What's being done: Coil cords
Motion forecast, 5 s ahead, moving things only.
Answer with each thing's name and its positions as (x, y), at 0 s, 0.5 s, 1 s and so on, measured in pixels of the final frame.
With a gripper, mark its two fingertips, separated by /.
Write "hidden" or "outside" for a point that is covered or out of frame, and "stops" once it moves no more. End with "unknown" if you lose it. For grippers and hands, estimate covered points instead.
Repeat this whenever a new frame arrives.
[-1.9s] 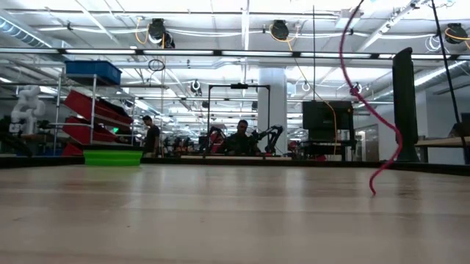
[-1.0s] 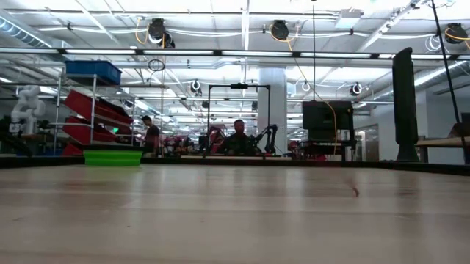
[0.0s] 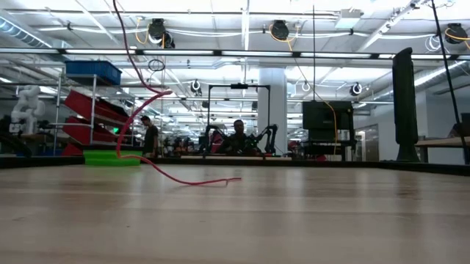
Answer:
red cord: (129, 122) (133, 124) (133, 123) (134, 123) (145, 121) (160, 118) (224, 123) (320, 138) (303, 144) (287, 150) (260, 156)

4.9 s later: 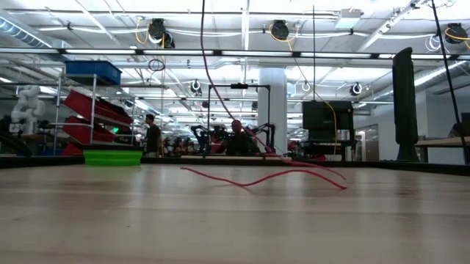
red cord: (273, 155) (206, 162) (140, 170) (145, 169) (145, 169) (148, 172) (149, 174) stops

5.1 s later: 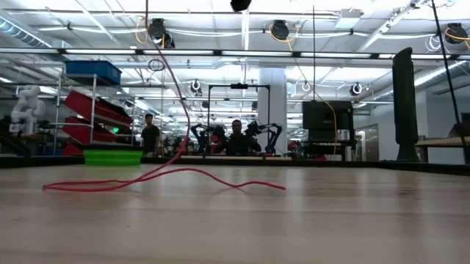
red cord: (152, 172) (204, 168) (256, 164) (298, 163) (296, 171) (237, 182) (233, 179) stops
right gripper: outside outside outside (237, 27)/(235, 23) (230, 72)/(228, 67) (225, 60)/(220, 51) (225, 22)/(218, 9) (234, 14)/(228, 6) (226, 3)/(221, 0) (220, 8)/(213, 0) (212, 7)/(206, 1)

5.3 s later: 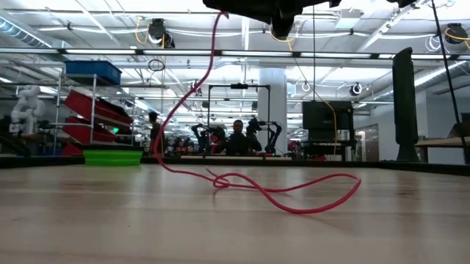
red cord: (234, 179) (236, 176) (242, 176) (248, 175) (253, 175) (250, 175) (246, 174) (242, 172) (238, 170) (235, 169) (234, 169)
right gripper: (207, 7)/(203, 1) outside outside outside (298, 38)/(296, 34) (276, 20)/(273, 16) (253, 6)/(249, 1) (226, 7)/(223, 2) (200, 8)/(198, 2) (178, 6)/(176, 2) (162, 1)/(159, 0)

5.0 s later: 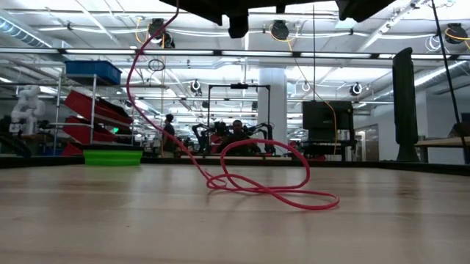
red cord: (234, 169) (234, 169) (235, 169) (235, 169) (235, 169) (249, 171) (277, 164) (340, 156) (312, 187) (305, 183) (300, 190)
right gripper: (162, 1)/(159, 0) (168, 1)/(165, 0) (174, 1)/(172, 0) (177, 1)/(174, 0) outside outside outside outside outside (266, 35)/(261, 29) (278, 71)/(272, 63)

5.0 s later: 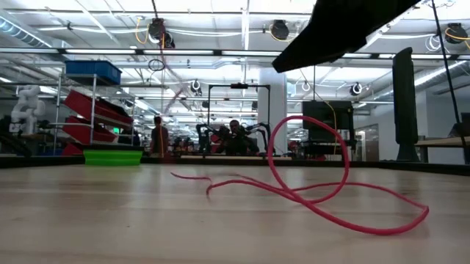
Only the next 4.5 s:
red cord: (300, 190) (289, 190) (287, 188) (287, 187) (287, 187) (287, 188) (296, 188) (306, 188) (311, 187) (309, 184)

